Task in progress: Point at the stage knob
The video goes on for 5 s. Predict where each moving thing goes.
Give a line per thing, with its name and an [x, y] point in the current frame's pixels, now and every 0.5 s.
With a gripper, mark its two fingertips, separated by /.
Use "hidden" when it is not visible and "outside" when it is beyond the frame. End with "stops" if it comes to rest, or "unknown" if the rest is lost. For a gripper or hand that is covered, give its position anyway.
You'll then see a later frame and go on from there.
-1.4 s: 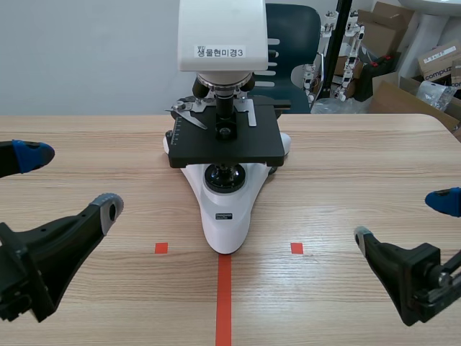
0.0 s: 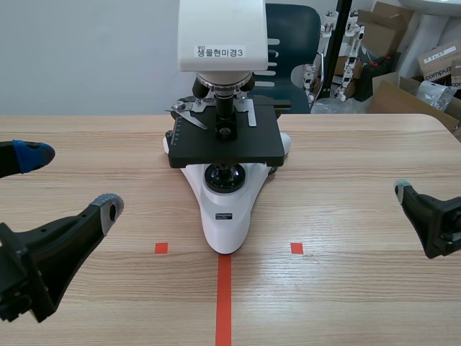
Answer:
robot's right gripper: [400, 191]/outside [369, 168]/[407, 147] [323, 149]/[340, 133] [296, 163]/[296, 163] [292, 161]/[292, 160] [288, 171]/[289, 170] [290, 174]/[290, 174] stops

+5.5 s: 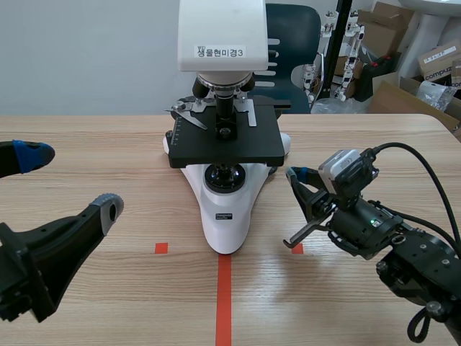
robot's right gripper: [291, 173]/[292, 172] [289, 173]/[289, 172] [284, 177]/[292, 170] [316, 177]/[353, 152] [367, 129]/[424, 81] [379, 141]/[452, 96] [332, 178]/[396, 141] [304, 193]/[363, 146] [307, 189]/[367, 144] [307, 188]/[367, 144] [305, 184]/[367, 139]

